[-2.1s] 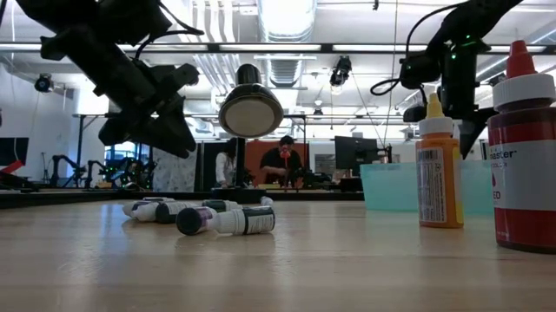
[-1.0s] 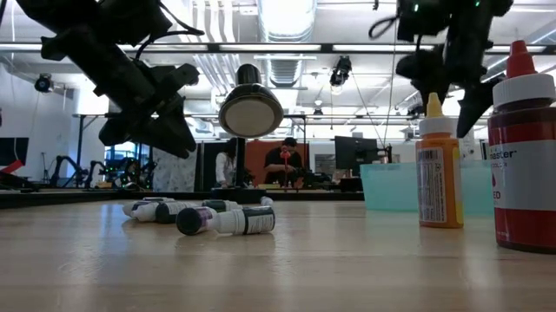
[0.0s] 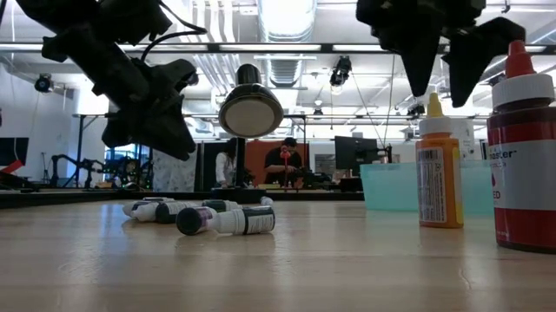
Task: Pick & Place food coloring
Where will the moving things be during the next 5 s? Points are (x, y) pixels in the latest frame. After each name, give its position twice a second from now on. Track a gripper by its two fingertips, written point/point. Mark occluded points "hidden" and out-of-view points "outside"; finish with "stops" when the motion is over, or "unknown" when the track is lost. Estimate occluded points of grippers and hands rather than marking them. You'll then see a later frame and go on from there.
yellow food coloring bottle: (439, 166) (439, 166) (439, 166) (439, 166) (441, 163) (450, 123) (453, 102) (465, 144) (462, 170) (461, 175) (462, 177)
robot's right gripper: (421, 97)/(456, 106) (411, 90)/(447, 102) (417, 115)/(453, 126) (426, 129)/(455, 136) (428, 130)/(444, 135) (447, 92)/(457, 94) (436, 73)/(447, 73) (454, 137)/(466, 136) (457, 153)/(468, 152) (451, 156)/(469, 154) (465, 137)/(486, 137)

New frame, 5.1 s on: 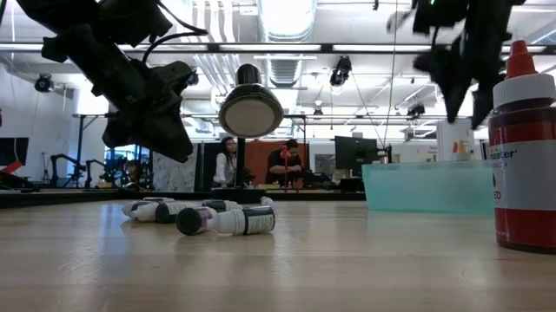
green food coloring bottle: hidden hidden hidden hidden hidden hidden hidden hidden (468, 116) (422, 195) (419, 198)
robot's right gripper: (453, 125)/(473, 130) outside outside outside outside outside outside outside (468, 88)/(479, 88) (460, 132)/(465, 132) (398, 123)/(404, 126)

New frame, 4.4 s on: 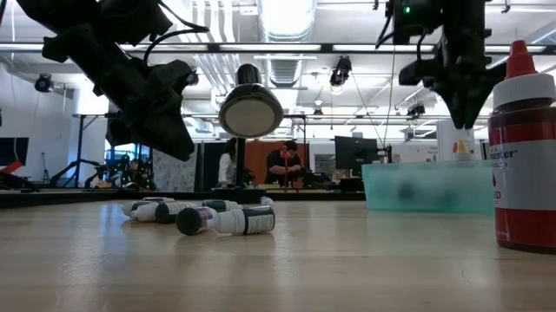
green food coloring bottle: (422, 194) (419, 198) (417, 200) (416, 200) (388, 154) (386, 135) (389, 170) (382, 208) (399, 207) (402, 207) (395, 207)
translucent teal plastic bin: (432, 187) (432, 187) (432, 187) (431, 187) (421, 187) (414, 186) stops
robot's left gripper: (188, 158)/(193, 154) (188, 158)/(193, 154) (186, 160)/(191, 156) (184, 161)/(190, 157) (185, 160)/(191, 156) (186, 159)/(192, 155) (185, 159)/(192, 155) (170, 167)/(175, 163) (154, 172)/(159, 168) (159, 168)/(163, 166) (157, 172)/(161, 170)
robot's right gripper: (462, 128)/(467, 128) (410, 119)/(417, 122) (415, 169)/(418, 169) (419, 203)/(414, 201) (393, 180)/(394, 181) (355, 98)/(361, 109) (369, 159)/(385, 175) (313, 183)/(343, 196) (345, 198)/(369, 199) (357, 196)/(377, 199) (353, 195)/(371, 199)

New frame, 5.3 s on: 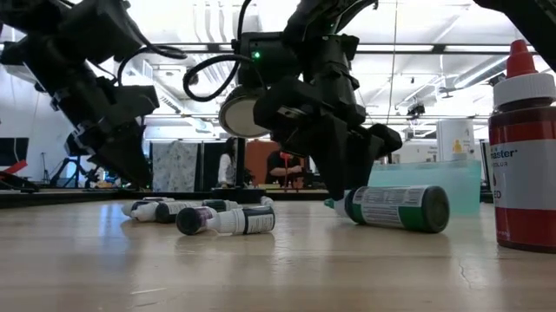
green food coloring bottle: (390, 207) (390, 200) (379, 203) (380, 199) (382, 200) (347, 166) (299, 126) (288, 162) (292, 169) stops
robot's left gripper: (144, 185)/(149, 184) (144, 186)/(149, 185) (148, 184)/(152, 182) (154, 181)/(158, 179) stops
robot's right gripper: (341, 197)/(356, 200) (346, 203)/(355, 205) (303, 101)/(303, 101) (331, 194)/(350, 200) (339, 212)/(355, 215) (283, 124)/(292, 128) (286, 105)/(298, 107) (276, 143)/(290, 144) (266, 150)/(296, 151) (286, 109)/(318, 127) (284, 112)/(320, 135)

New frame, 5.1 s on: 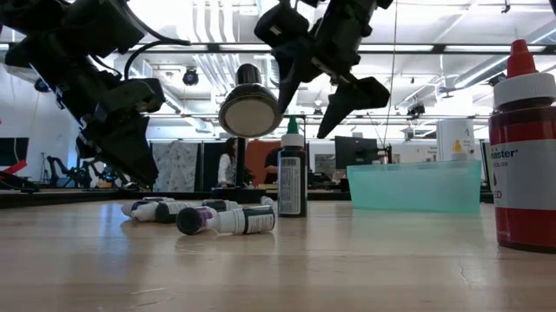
green food coloring bottle: (292, 169) (292, 169) (292, 169) (292, 169) (293, 169) (298, 159) (346, 119) (428, 103) (468, 153) (480, 172) (480, 175)
translucent teal plastic bin: (414, 186) (414, 186) (414, 186) (414, 186) (414, 186) (414, 186) (414, 186) (414, 186) (428, 187) (449, 187) (453, 187)
robot's right gripper: (283, 115)/(319, 137) (278, 122)/(315, 136) (280, 134)/(311, 141) (288, 141)/(309, 146) (280, 138)/(301, 143) (288, 142)/(301, 145) (339, 71)/(349, 74) (435, 84)/(447, 84) (464, 138)/(477, 138) (471, 150)/(490, 148) (452, 123)/(477, 123)

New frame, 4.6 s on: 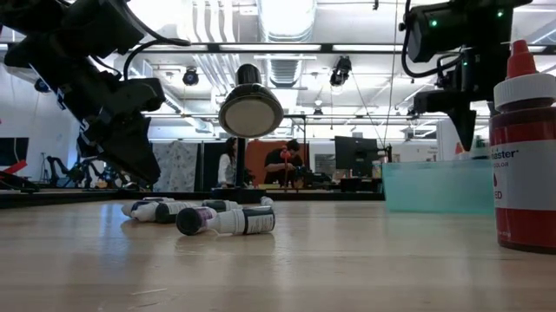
robot's left gripper: (155, 181)/(159, 178) (153, 182)/(156, 180) (156, 180)/(159, 178) (157, 179)/(161, 177) (158, 179)/(161, 177) (158, 178)/(162, 176) (159, 177)/(162, 176) (160, 177)/(164, 175) stops
robot's right gripper: (469, 150)/(492, 147) (461, 101)/(479, 107) outside outside outside outside outside outside (508, 105)/(522, 104) (504, 149)/(516, 148) (493, 149)/(512, 147)

